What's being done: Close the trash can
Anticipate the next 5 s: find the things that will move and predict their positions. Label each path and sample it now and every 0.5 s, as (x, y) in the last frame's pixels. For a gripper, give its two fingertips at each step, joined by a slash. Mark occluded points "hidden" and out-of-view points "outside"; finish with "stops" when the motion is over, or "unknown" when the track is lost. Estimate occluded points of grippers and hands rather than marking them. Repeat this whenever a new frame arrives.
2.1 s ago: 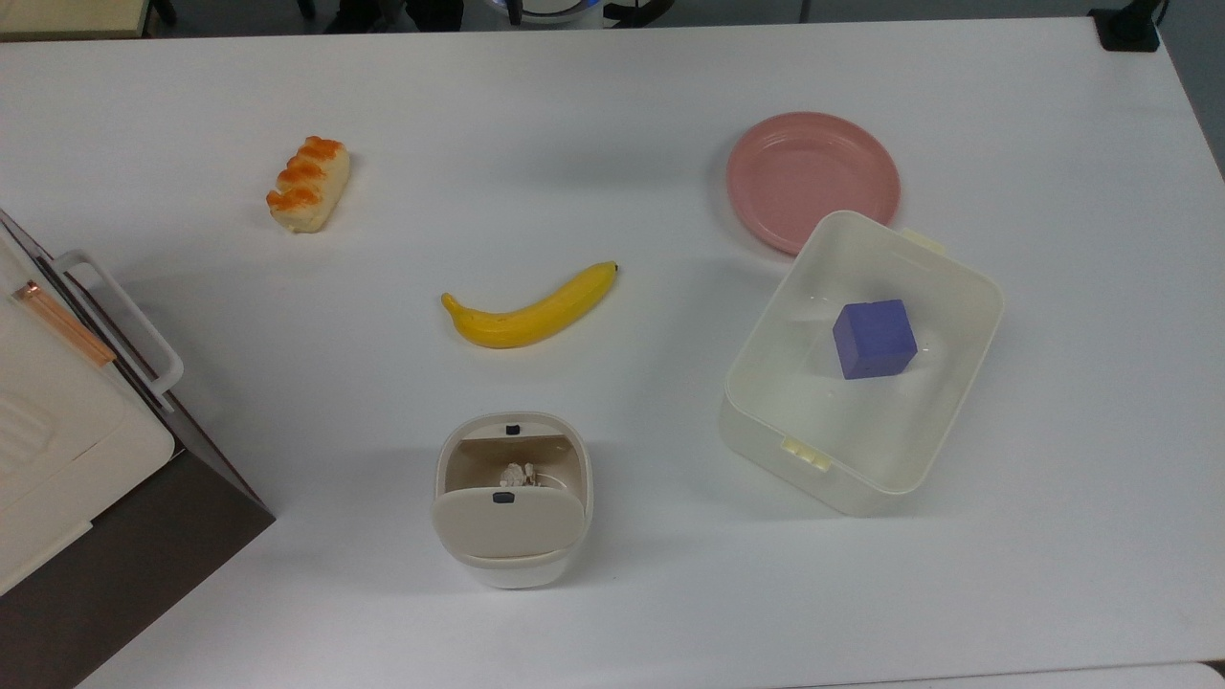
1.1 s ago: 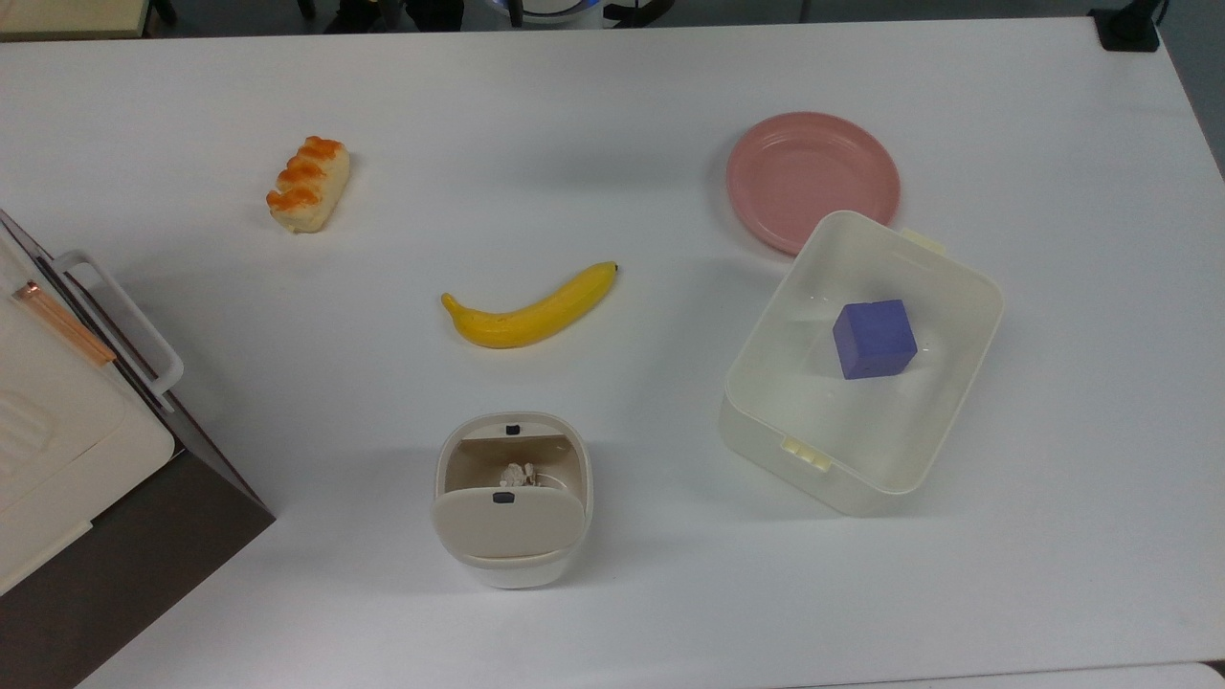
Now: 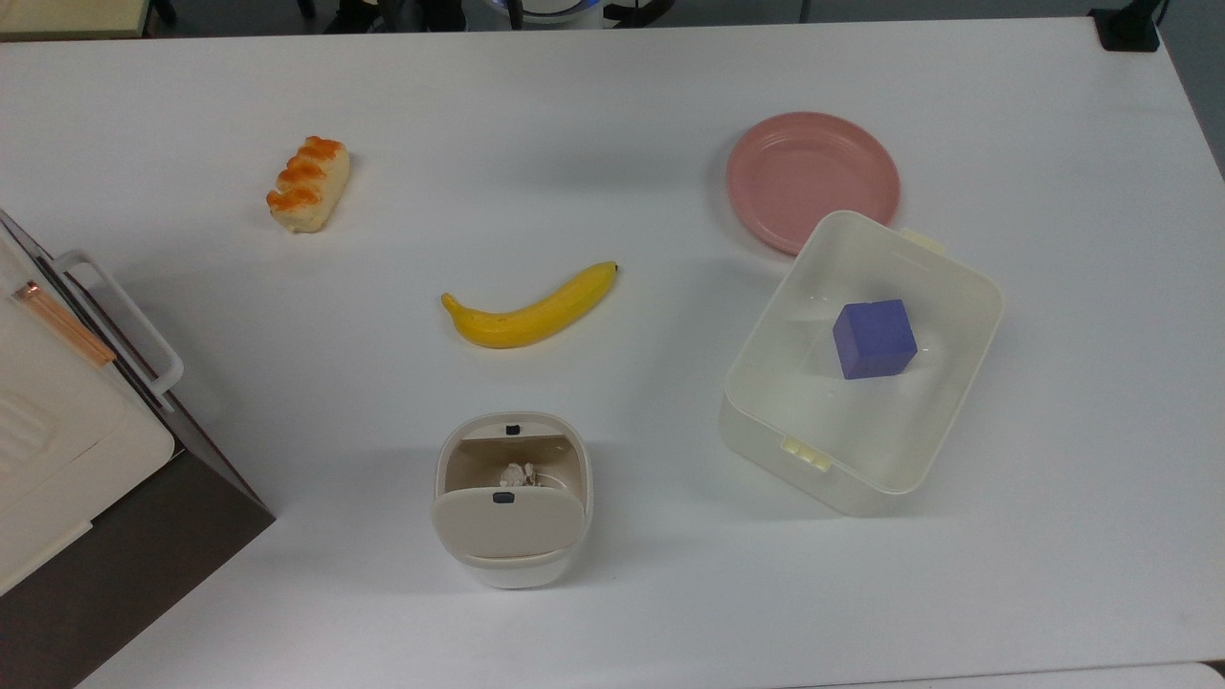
gripper: (401, 29)/(513, 27) (401, 32)/(513, 30) (408, 43)/(509, 40) (458, 84)/(468, 83) (440, 241)/(448, 240) (424, 384)/(433, 383) (459, 428)/(467, 428) (460, 488)/(467, 488) (438, 518)/(446, 518) stops

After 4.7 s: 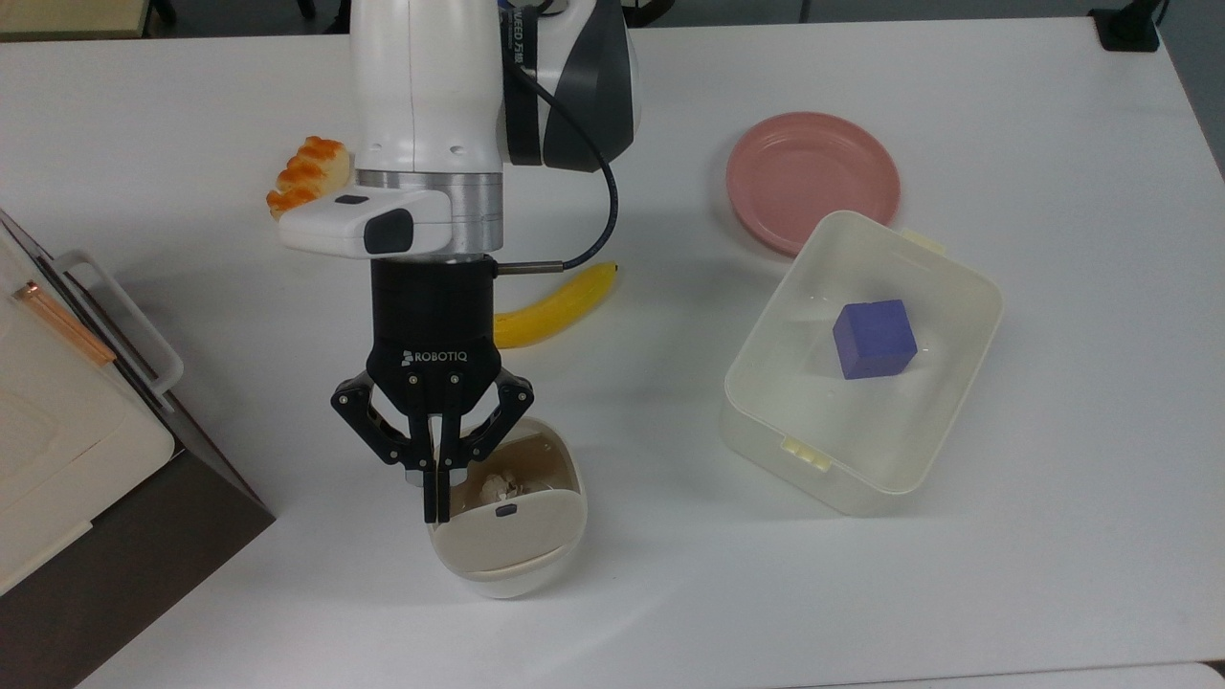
gripper: (434, 518)/(442, 518) (456, 522)/(464, 522) (501, 536)/(509, 535) (505, 536)/(513, 535) (506, 507)/(513, 507) (502, 490)/(509, 489) (500, 485)/(506, 484) (501, 481)/(507, 480) (501, 479)/(508, 479) (499, 474)/(506, 474) (474, 403)/(519, 402)

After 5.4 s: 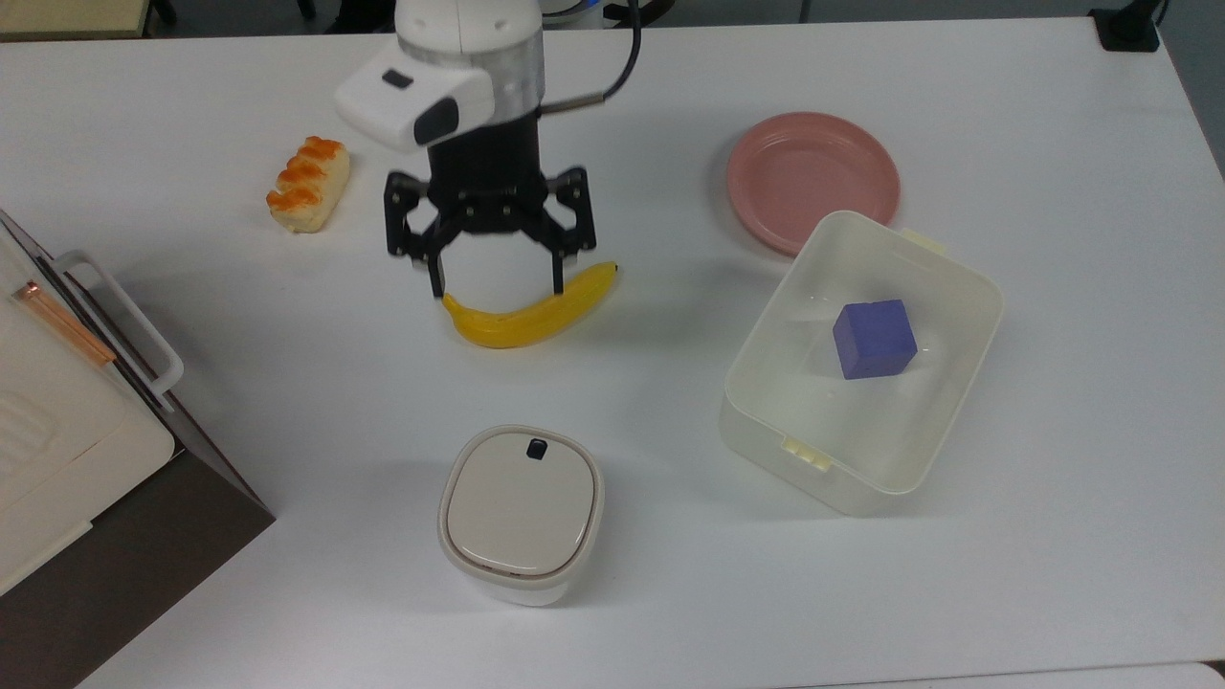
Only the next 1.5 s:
gripper: (445, 293)/(553, 290) (443, 139)/(553, 139) (406, 30)/(522, 33) unknown

